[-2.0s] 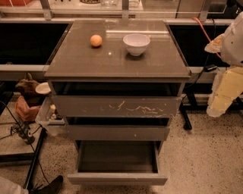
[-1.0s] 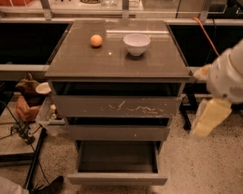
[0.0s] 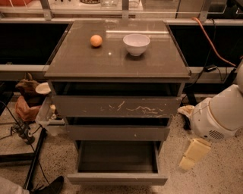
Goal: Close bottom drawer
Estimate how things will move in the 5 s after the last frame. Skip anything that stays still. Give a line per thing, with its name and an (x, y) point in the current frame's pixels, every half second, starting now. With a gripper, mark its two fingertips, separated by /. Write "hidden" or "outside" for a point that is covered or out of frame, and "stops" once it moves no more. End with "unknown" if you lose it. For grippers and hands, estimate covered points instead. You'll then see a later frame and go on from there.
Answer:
robot gripper with yellow fingers: (178, 110)/(182, 171) (166, 117)/(166, 176) (143, 133)/(142, 185) (129, 142)/(126, 189) (128, 143)/(125, 189) (127, 147)/(123, 191) (125, 156)/(119, 192) (121, 165)/(116, 192) (120, 171)/(114, 192) (118, 176)/(112, 192) (116, 182)/(110, 192)

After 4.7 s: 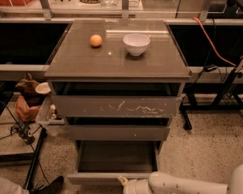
gray bottom drawer: (118, 163) (118, 163) (118, 163) (118, 163) (118, 160) (118, 158) (118, 156) (119, 155) (119, 151) (119, 148) (119, 148)
robot gripper with yellow fingers: (118, 177)/(112, 192) (115, 184)/(109, 192) (114, 185)/(107, 192) (113, 181)/(106, 192) (112, 173)/(106, 192) (112, 167)/(105, 192) (112, 167)/(105, 192) (110, 165)/(104, 192) (112, 159)/(104, 187) (113, 154)/(104, 182) (112, 151)/(104, 178)

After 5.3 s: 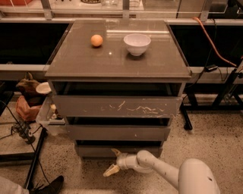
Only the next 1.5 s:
robot gripper with yellow fingers: (112, 149)/(104, 175) (131, 149)/(117, 173) (151, 149)/(130, 171) (164, 149)/(139, 169)

